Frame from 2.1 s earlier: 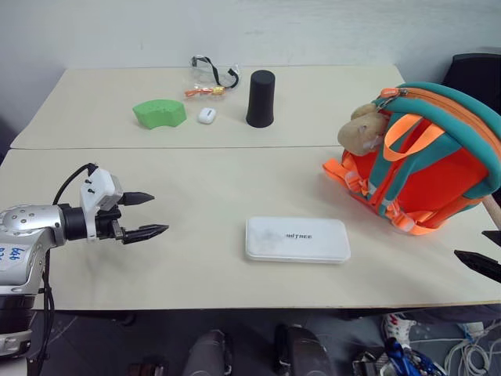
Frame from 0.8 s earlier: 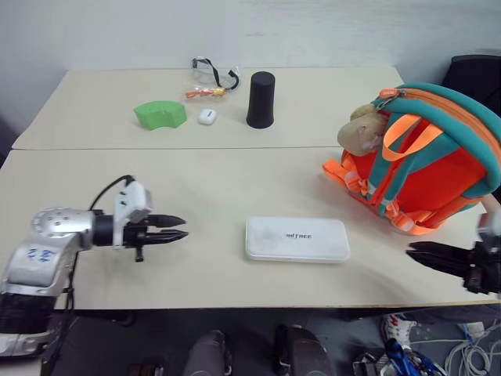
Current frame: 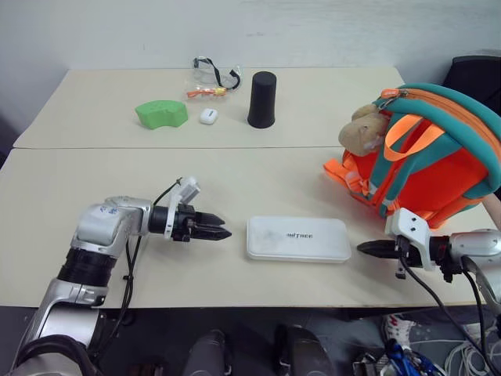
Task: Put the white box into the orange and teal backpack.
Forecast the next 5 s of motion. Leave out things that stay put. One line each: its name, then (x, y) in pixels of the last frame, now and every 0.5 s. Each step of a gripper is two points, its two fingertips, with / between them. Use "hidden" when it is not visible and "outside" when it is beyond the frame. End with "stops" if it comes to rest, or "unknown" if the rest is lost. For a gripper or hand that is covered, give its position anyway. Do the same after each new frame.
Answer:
white box: (297, 240) (297, 240) (298, 233) (290, 223) (250, 205) (240, 184) (229, 157) (218, 131) (236, 137) (254, 145) (267, 150)
orange and teal backpack: (424, 157) (424, 157) (424, 157) (424, 157) (424, 157) (427, 155) (407, 168) (387, 180) (376, 189) (377, 191) (377, 193)
beige plush keychain: (362, 131) (362, 131) (362, 131) (362, 131) (362, 131) (365, 128) (337, 153) (308, 178) (298, 189) (297, 192) (294, 194)
left gripper: (225, 222)/(232, 234) (249, 232)/(254, 230) (279, 235)/(285, 231) (274, 221)/(278, 217) (235, 206)/(237, 203) (222, 189)/(224, 187) (214, 163)/(216, 161) (206, 136)/(207, 134) (221, 141)/(222, 141) (237, 147)/(237, 151) (249, 150)/(248, 156)
right gripper: (357, 247)/(357, 248) (349, 240)/(349, 242) (344, 238)/(344, 240) (351, 240)/(349, 244) (378, 228)/(372, 236) (368, 164)/(365, 167) (353, 193)/(350, 197) (338, 222)/(334, 227) (338, 233)/(335, 237) (338, 236)/(334, 240) (337, 238)/(333, 243)

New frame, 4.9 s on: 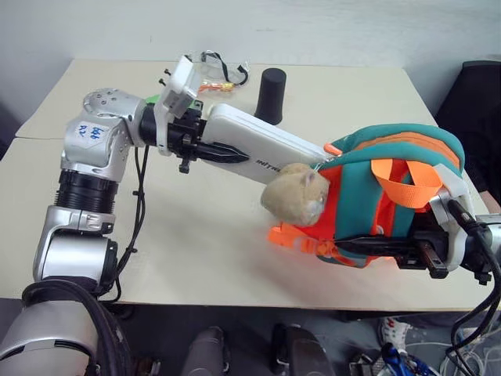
white box: (268, 151) (261, 143) (227, 135) (242, 134) (259, 131) (257, 143) hidden hidden hidden hidden hidden
orange and teal backpack: (379, 193) (370, 189) (369, 190) (368, 187) (369, 185) (362, 185) (352, 184) (342, 184) (333, 180) (327, 177) (320, 174)
beige plush keychain: (295, 195) (288, 190) (295, 195) (294, 192) (295, 194) (288, 205) (273, 205) (258, 206) (254, 205) (258, 204) (262, 204)
left gripper: (250, 152)/(250, 158) (243, 143)/(242, 150) (215, 138)/(213, 144) (230, 136)/(228, 142) (247, 133)/(247, 138) (252, 146)/(249, 156) (265, 148)/(258, 170) (278, 150)/(267, 185) (275, 153)/(266, 194) (265, 163)/(265, 202) (255, 174)/(264, 210)
right gripper: (337, 238)/(333, 243) (334, 237)/(330, 242) (333, 241)/(329, 246) (331, 238)/(327, 243) (326, 236)/(322, 240) (321, 233)/(317, 238) (314, 231)/(310, 235) (307, 228)/(303, 232) (301, 220)/(297, 223) (297, 214)/(293, 218) (293, 209)/(289, 213)

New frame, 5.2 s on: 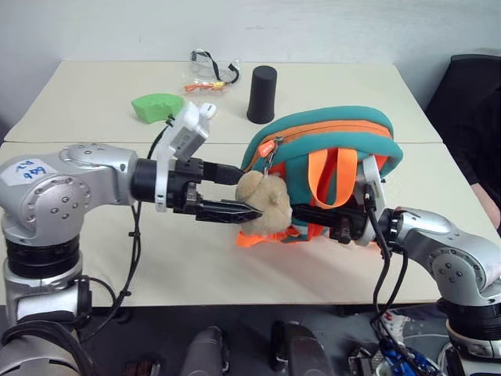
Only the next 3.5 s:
beige plush keychain: (264, 204) (260, 196) (261, 191) (240, 159) (208, 166) (203, 191) (213, 203) (218, 211)
left gripper: (250, 178)/(263, 213) (244, 182)/(253, 218) (256, 186)/(263, 218) (240, 159)/(246, 180) (209, 164)/(210, 182) (194, 182)/(194, 204) (185, 187)/(188, 214) (180, 190)/(184, 221)
right gripper: (291, 207)/(287, 211) (288, 206)/(284, 210) (287, 207)/(283, 211) (286, 206)/(282, 210) (291, 205)/(287, 209) (315, 207)/(309, 218) (350, 212)/(341, 234) (371, 215)/(360, 244)

